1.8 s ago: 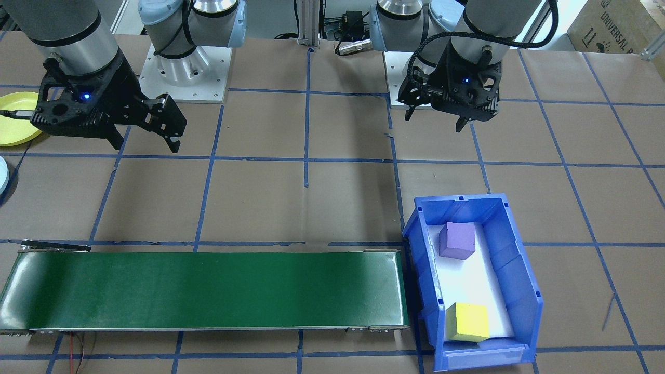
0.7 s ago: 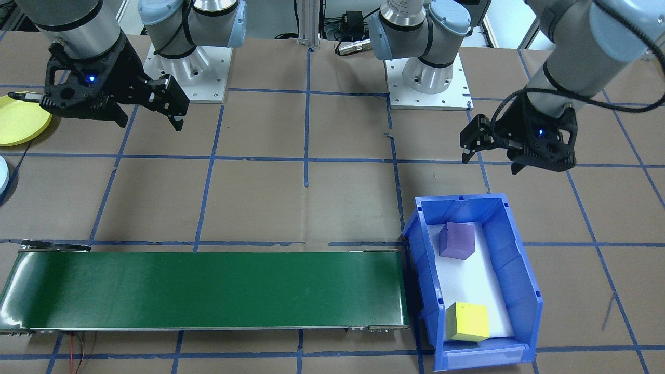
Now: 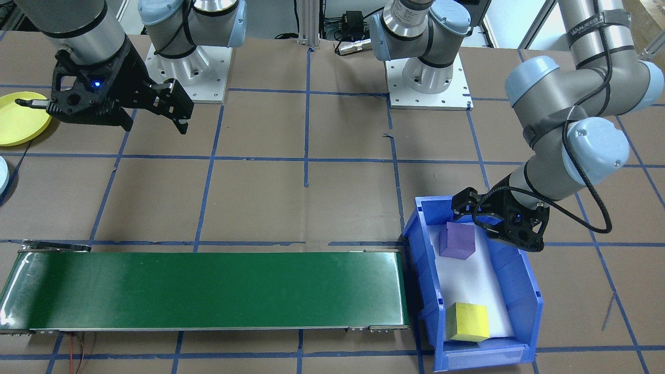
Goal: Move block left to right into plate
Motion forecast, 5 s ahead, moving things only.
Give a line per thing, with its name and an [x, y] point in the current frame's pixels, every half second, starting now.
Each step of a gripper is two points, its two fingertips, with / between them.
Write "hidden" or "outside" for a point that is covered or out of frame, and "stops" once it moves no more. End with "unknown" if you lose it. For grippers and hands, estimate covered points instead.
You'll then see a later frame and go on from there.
purple block: [457, 240] [457, 240] [462, 243] [468, 247] [433, 256] [392, 265] [366, 272] [350, 278] [332, 282] [314, 282] [296, 282]
left gripper: [183, 133]/[128, 130] [181, 137]/[126, 134] [182, 134]/[127, 130] [183, 129]/[128, 126] [182, 129]/[127, 126] [181, 130]/[125, 127] [174, 132]/[118, 128] [163, 135]/[107, 131] [145, 152]/[89, 149] [112, 196]/[56, 197] [91, 228]/[36, 232]
right gripper: [455, 215]/[492, 234] [451, 224]/[487, 247] [453, 232]/[486, 253] [455, 240]/[485, 257] [418, 249]/[452, 263] [375, 258]/[414, 269] [372, 262]/[415, 273] [395, 262]/[440, 275] [419, 268]/[466, 282] [445, 288]/[492, 299] [459, 303]/[506, 314]

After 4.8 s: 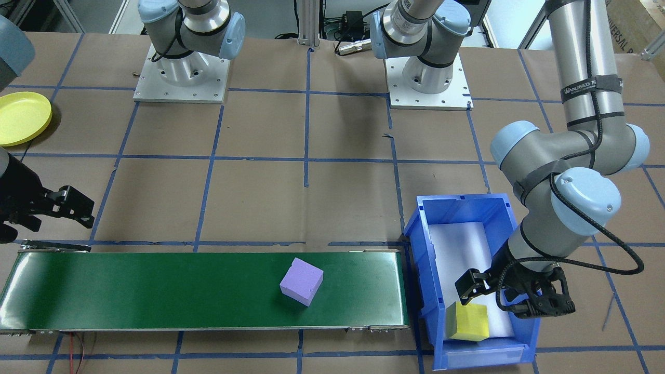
purple block: [301, 282] [285, 282] [269, 282] [253, 282] [236, 282] [220, 283] [203, 283] [187, 283] [168, 283] [146, 283] [135, 282]
yellow block: [468, 322] [468, 323] [468, 324] [448, 317] [421, 307] [394, 297] [374, 294] [355, 292] [335, 291] [315, 291] [302, 291]
left gripper: [90, 225]/[34, 229] [94, 234]/[39, 238] [97, 242]/[44, 248] [98, 245]/[47, 250] [98, 246]/[48, 250] [99, 247]/[50, 250] [102, 256]/[54, 254] [105, 265]/[59, 258] [107, 275]/[64, 262] [107, 284]/[70, 267] [109, 292]/[74, 273]
right gripper: [461, 300]/[509, 311] [455, 308]/[501, 320] [449, 315]/[494, 329] [428, 309]/[471, 321] [403, 298]/[444, 307] [378, 287]/[417, 293] [389, 249]/[433, 256] [404, 209]/[454, 217] [419, 164]/[473, 173] [430, 122]/[483, 131] [430, 122]/[483, 132]

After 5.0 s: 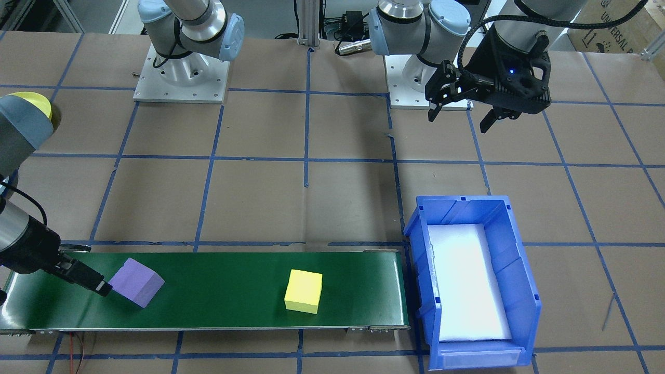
purple block: [136, 283] [113, 279] [90, 275] [71, 272] hidden hidden hidden hidden hidden hidden hidden
yellow block: [303, 291] [284, 291] [265, 292] [245, 292] [227, 292] [209, 292] [192, 292] [176, 292] [161, 292] [144, 292] [126, 292]
left gripper: [109, 292]/[75, 273] [101, 287]/[70, 268] [92, 282]/[65, 264] [85, 278]/[60, 260] outside outside outside outside outside [75, 259]/[35, 249] [119, 286]/[86, 270]
right gripper: [430, 122]/[483, 132] [433, 124]/[486, 134] [435, 127]/[489, 136] [439, 129]/[493, 137] [445, 130]/[499, 138] [452, 131]/[507, 139] [460, 133]/[514, 140] [458, 134]/[512, 139] [453, 136]/[506, 136] [447, 137]/[499, 135] [439, 137]/[492, 135]

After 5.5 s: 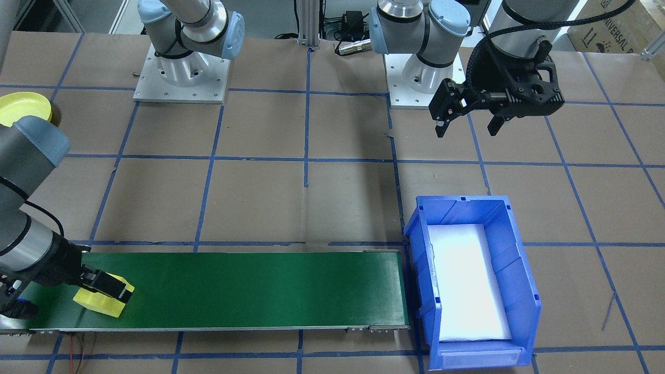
yellow block: [103, 295] [64, 288] hidden hidden [2, 112] [7, 111] [14, 110] [18, 109] hidden hidden [18, 109]
left gripper: [129, 298]/[91, 280] [88, 288]/[55, 274] outside outside [5, 114]/[0, 102] [8, 111]/[1, 99] [12, 106]/[3, 95] [36, 117]/[17, 106] [81, 144]/[45, 136] [130, 158]/[78, 153] [195, 120]/[138, 120]

